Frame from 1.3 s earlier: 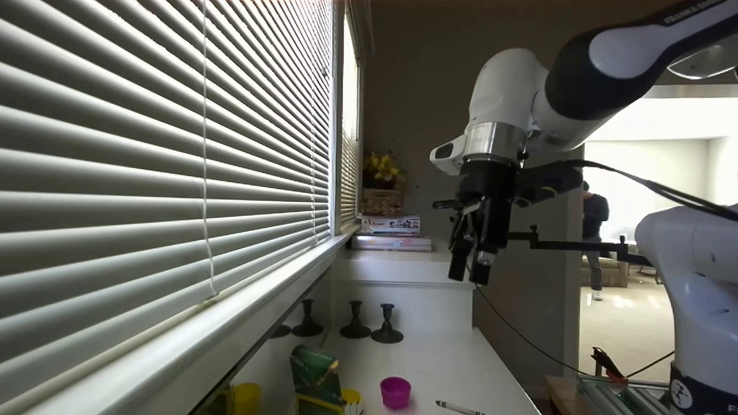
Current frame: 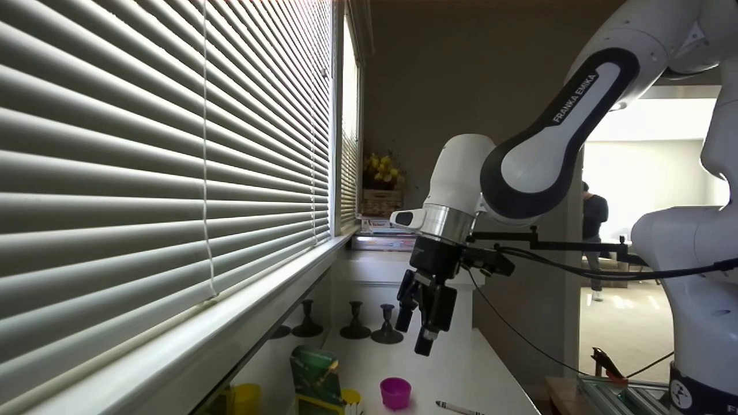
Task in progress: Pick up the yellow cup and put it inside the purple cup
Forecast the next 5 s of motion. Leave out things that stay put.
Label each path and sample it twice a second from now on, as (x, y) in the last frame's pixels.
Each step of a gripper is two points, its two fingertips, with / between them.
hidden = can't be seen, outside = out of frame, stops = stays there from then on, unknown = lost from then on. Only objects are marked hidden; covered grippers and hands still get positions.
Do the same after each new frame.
yellow cup: (347, 402) (347, 402) (347, 402) (347, 402) (347, 402) hidden hidden (359, 351) (387, 351) (390, 352) (395, 361)
gripper: (401, 331)/(420, 353) (387, 345)/(412, 371) (369, 353)/(396, 379) (351, 371)/(376, 400) (345, 398)/outside (345, 411)/outside (330, 379)/(331, 381) (368, 357)/(369, 359) (393, 359)/(395, 361) (395, 358)/(396, 360) (402, 369)/(404, 370)

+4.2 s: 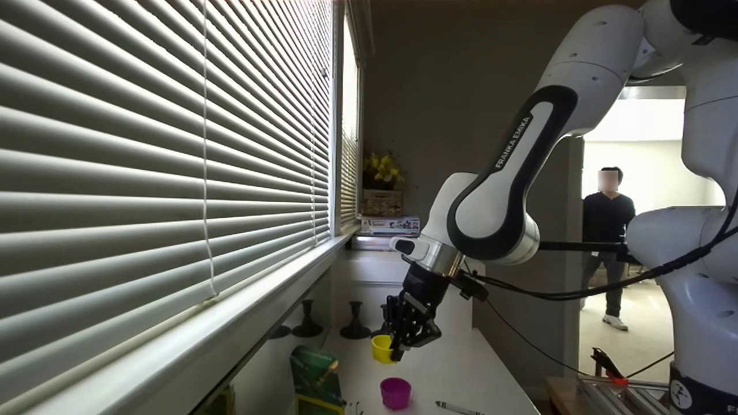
yellow cup: (386, 349) (392, 355) (397, 365) (397, 366) (397, 366) (399, 367) (399, 367) (399, 369) (397, 371) (397, 372) (397, 379)
gripper: (392, 357)/(394, 359) (398, 361)/(399, 363) (403, 371)/(405, 373) (402, 373)/(404, 375) (402, 372)/(404, 374) (404, 372)/(406, 374) (405, 374)/(407, 376) (405, 375)/(406, 377) (402, 377)/(403, 379) stops

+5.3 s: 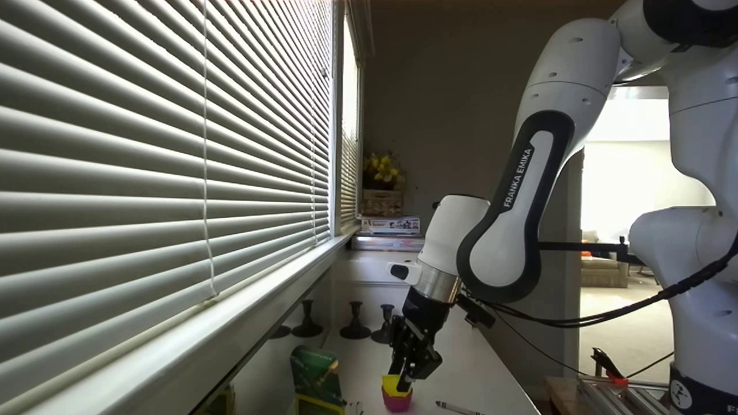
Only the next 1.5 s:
gripper: (393, 377)/(401, 390) (378, 352)/(395, 382) (390, 339)/(399, 370) (403, 346)/(404, 380)

